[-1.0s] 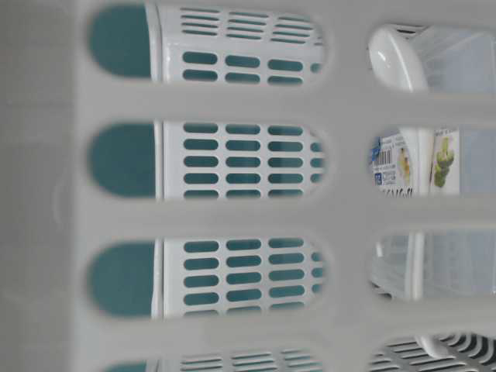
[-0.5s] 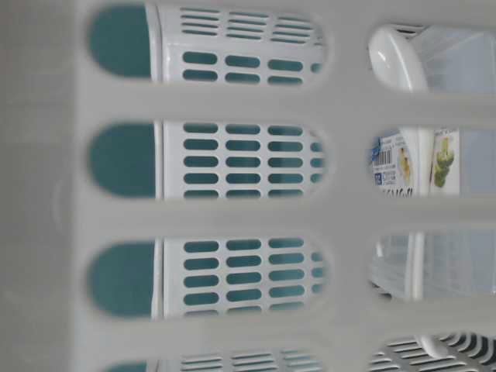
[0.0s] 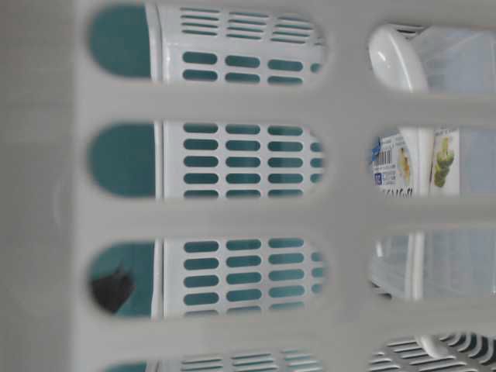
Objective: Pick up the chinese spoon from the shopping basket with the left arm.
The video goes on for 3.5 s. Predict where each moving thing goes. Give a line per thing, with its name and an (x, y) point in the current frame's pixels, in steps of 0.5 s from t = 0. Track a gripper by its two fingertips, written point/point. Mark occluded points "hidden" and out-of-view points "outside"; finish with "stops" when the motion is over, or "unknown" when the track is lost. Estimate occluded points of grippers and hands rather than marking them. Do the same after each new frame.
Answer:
white ceramic chinese spoon: (408, 167) (408, 167) (409, 167) (409, 166) (353, 164) (95, 170) (102, 170) (112, 170)
black robot gripper: (132, 281)/(128, 275) (245, 203)/(236, 197) (368, 192)/(348, 190) (463, 189)/(436, 190) (390, 179)/(376, 179) (121, 171)/(114, 171) (126, 169)/(119, 169) (135, 167)/(128, 167)

